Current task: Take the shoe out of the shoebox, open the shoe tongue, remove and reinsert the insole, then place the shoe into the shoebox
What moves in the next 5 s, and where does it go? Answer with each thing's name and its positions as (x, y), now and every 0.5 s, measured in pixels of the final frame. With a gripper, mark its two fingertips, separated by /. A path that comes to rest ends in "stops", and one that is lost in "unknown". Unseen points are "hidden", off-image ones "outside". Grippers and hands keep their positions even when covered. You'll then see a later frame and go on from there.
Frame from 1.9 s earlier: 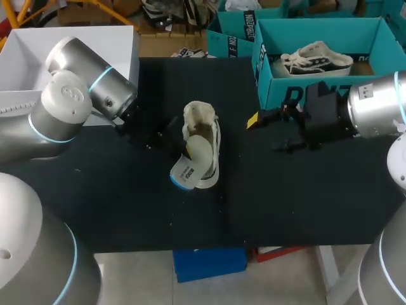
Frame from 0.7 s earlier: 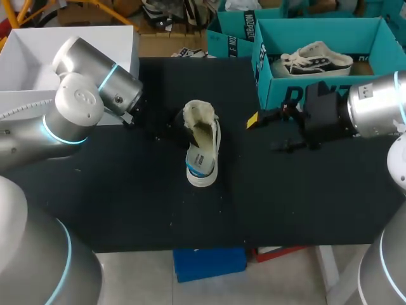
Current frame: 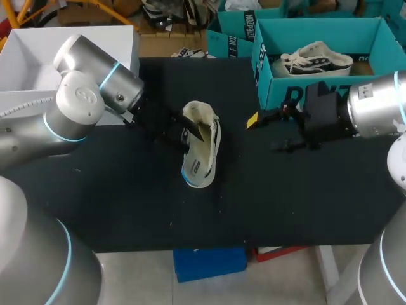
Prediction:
white insole with blue edge: (199, 154) (199, 154) (198, 155) (199, 152) (200, 150) (201, 147) stops
robot's left gripper: (203, 141)/(194, 152) (202, 149)/(192, 159) (195, 161)/(187, 167) (192, 163)/(191, 164) (191, 160)/(190, 161) (195, 155)/(194, 156) (198, 150)/(197, 152) (204, 147)/(195, 155) (204, 151)/(189, 165) (197, 161)/(195, 162) (198, 157)/(196, 158)

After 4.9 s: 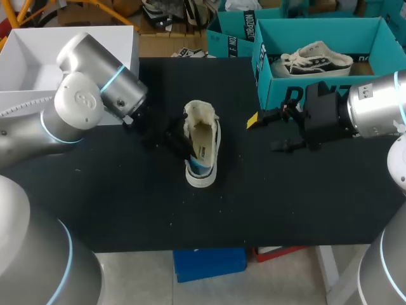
robot's left gripper: (197, 157)/(196, 159) (202, 155)/(198, 158) (204, 141)/(187, 156) (195, 155)/(194, 155) (198, 160)/(198, 160) (200, 165)/(200, 165) (202, 167)/(202, 167) (204, 160)/(200, 161) (193, 131)/(193, 131) (177, 101)/(177, 101) (196, 101)/(196, 101)

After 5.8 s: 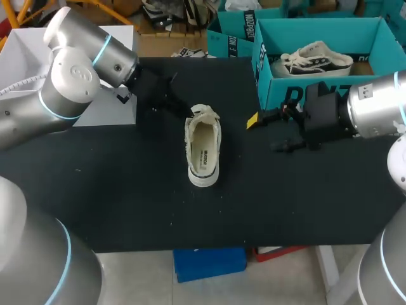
robot's left gripper: (195, 117)/(195, 117) (199, 103)/(199, 103) (210, 120)/(210, 120) (207, 135)/(207, 135) (211, 122)/(210, 123) (189, 110)/(177, 117) (187, 117)/(167, 123) (192, 131)/(174, 135) (191, 138)/(177, 141) (193, 142)/(180, 144) (190, 144)/(190, 144)

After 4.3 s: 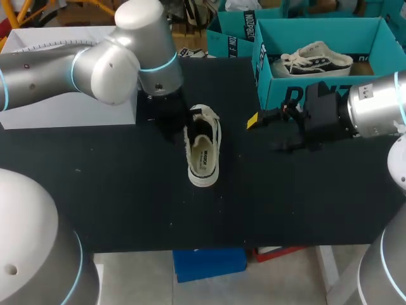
black and white canvas shoe: (203, 144) (203, 145) (202, 146) (202, 145) (197, 129) (185, 91) (161, 58) (105, 49) (94, 51) (90, 53) (70, 54)
white insole with blue edge: (203, 147) (203, 148) (202, 148) (202, 148) (198, 132) (185, 95) (163, 63) (107, 55) (95, 57) (91, 59) (71, 60)
robot's left gripper: (192, 141)/(178, 143) (191, 144)/(185, 145) (191, 144)/(190, 144) (191, 144)/(190, 144) (192, 133)/(191, 134) (192, 98)/(191, 99) (153, 61)/(152, 62) (101, 57)/(101, 58) (94, 58)/(94, 59) (97, 64)/(96, 65) (68, 60)/(68, 61)

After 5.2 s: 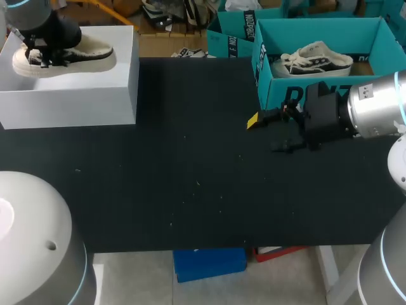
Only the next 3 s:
black and white canvas shoe: (65, 57) (63, 66) (64, 73) (67, 80) (68, 88) (68, 93) (68, 93)
white insole with blue edge: (66, 62) (64, 72) (65, 79) (68, 86) hidden hidden hidden
robot's left gripper: (65, 64)/(65, 65) (62, 74)/(62, 75) (66, 82)/(66, 82) (67, 89)/(67, 90) (69, 88)/(68, 97) (69, 68)/(65, 85) (70, 47)/(75, 64)

